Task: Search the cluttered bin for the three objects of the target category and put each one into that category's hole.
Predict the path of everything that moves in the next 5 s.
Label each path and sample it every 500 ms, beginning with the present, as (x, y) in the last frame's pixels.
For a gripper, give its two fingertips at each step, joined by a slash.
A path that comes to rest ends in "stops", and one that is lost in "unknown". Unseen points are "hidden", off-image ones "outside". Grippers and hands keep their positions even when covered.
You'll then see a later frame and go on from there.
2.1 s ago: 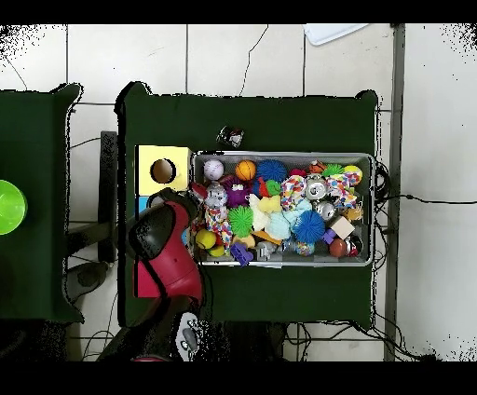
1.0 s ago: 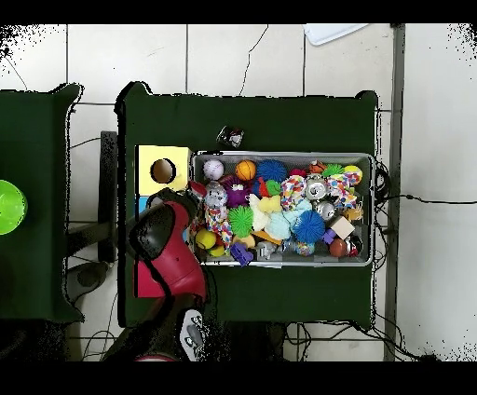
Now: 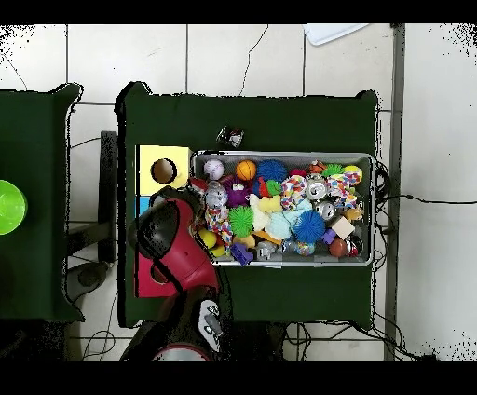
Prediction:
gripper: (211, 179)/(205, 191) (211, 178)/(206, 190) (215, 184)/(207, 194) (221, 207)/(210, 213) (216, 217)/(205, 225) (214, 214)/(204, 223) (211, 208)/(204, 218) (209, 205)/(204, 217) (205, 201)/(204, 215) (194, 188)/(202, 201) (202, 183)/(215, 191)

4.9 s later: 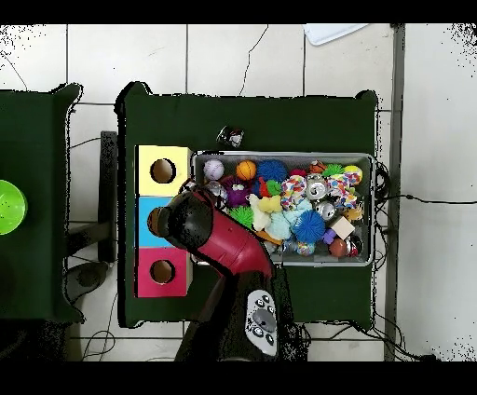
gripper: (203, 183)/(216, 191) (218, 169)/(233, 173) (236, 165)/(251, 165) (225, 177)/(238, 169) (208, 187)/(217, 175) (203, 189)/(211, 177) (209, 195)/(215, 183) (219, 199)/(225, 186) (233, 202)/(239, 190) (237, 203)/(243, 190) (236, 208)/(243, 195)

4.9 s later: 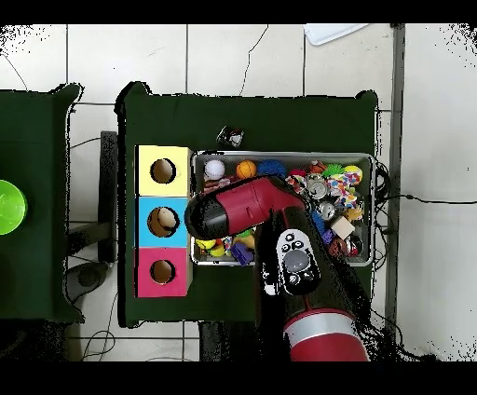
multicoloured polka-dot cloth: (214, 225) (213, 223) (212, 221) (212, 219) (211, 215) (209, 212) (209, 211) (209, 210) (213, 208) (218, 207) (221, 207)
gripper: (236, 207)/(243, 194) (238, 220)/(245, 208) (235, 233)/(242, 221) (229, 226)/(238, 216) (224, 216)/(235, 207) (212, 209)/(223, 200) (209, 208)/(220, 198) (212, 206)/(223, 196) (219, 194)/(230, 185) (230, 186)/(241, 178) (233, 186)/(244, 178)

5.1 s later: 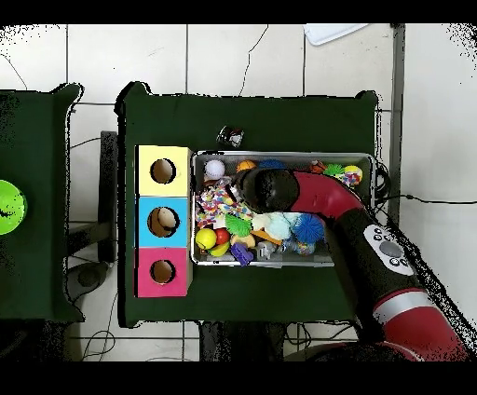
multicoloured polka-dot cloth: (221, 207) (220, 209) (220, 212) (220, 213) (221, 213) (222, 213) (222, 213) (221, 217) (220, 219) (221, 217) (220, 215)
gripper: (233, 186)/(244, 178) (229, 193)/(240, 184) (225, 201)/(236, 192) (227, 205)/(237, 197) (228, 205)/(238, 197) (229, 200)/(240, 193) (226, 201)/(237, 196) (220, 207)/(231, 202) (218, 211)/(229, 207) (219, 209)/(230, 205) (217, 206)/(227, 202)

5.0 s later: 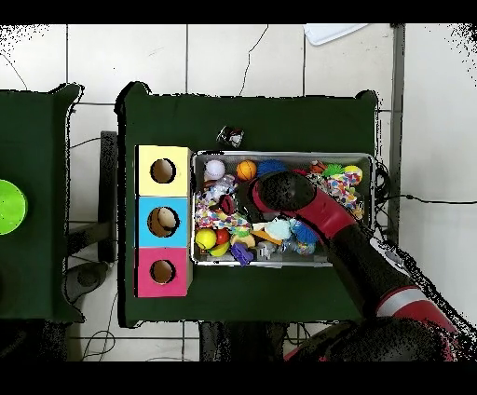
crushed silver can: (221, 190) (220, 190) (225, 184) (231, 175) (234, 171) (235, 170) (236, 169) hidden hidden hidden hidden
gripper: (217, 206)/(228, 202) (214, 204)/(225, 200) (218, 193)/(229, 190) (223, 180)/(234, 177) (233, 172)/(234, 172) (237, 170)/(238, 170) (236, 168)/(237, 167) (215, 170)/(216, 169) (179, 186)/(180, 186) (185, 209)/(187, 209) (202, 230)/(203, 230)

